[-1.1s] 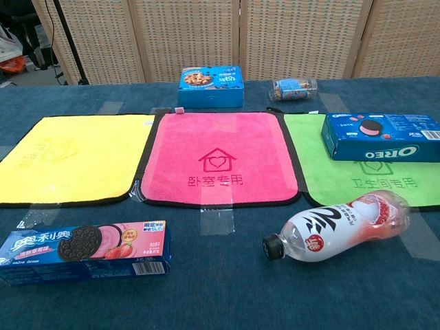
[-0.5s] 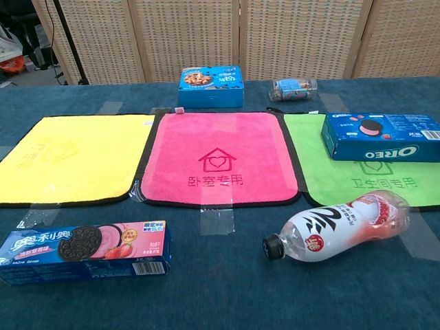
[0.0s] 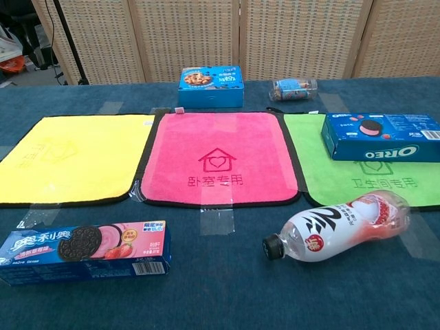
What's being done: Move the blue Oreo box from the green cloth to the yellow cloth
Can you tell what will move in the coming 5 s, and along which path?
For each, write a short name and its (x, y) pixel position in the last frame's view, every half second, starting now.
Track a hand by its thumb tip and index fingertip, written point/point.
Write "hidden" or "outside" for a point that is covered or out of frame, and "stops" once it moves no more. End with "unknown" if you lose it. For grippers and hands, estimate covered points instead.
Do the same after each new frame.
blue Oreo box: (385, 137) (385, 137) (366, 138) (320, 142) (260, 142) (231, 137) (216, 133) stops
right robot hand: outside outside (427, 119)/(412, 113) (393, 118)/(354, 114) (322, 122)/(289, 117) (274, 122)/(248, 117) (235, 126)/(212, 122) (244, 87)/(214, 82) (308, 65)/(276, 47) outside outside

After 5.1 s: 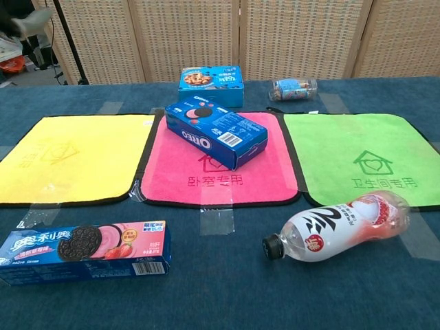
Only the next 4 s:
blue Oreo box: (216, 133) (216, 133) (216, 133) (216, 133) (207, 135) (179, 142) (139, 150) (93, 156) (54, 155)
left robot hand: (16, 22)/(50, 12) (207, 22)/(240, 40) (258, 84)/(277, 101) (255, 110)/(271, 124) (233, 115)/(249, 128) (200, 122)/(220, 136) (154, 130)/(178, 146) (105, 135)/(133, 152) (66, 129)/(96, 144)

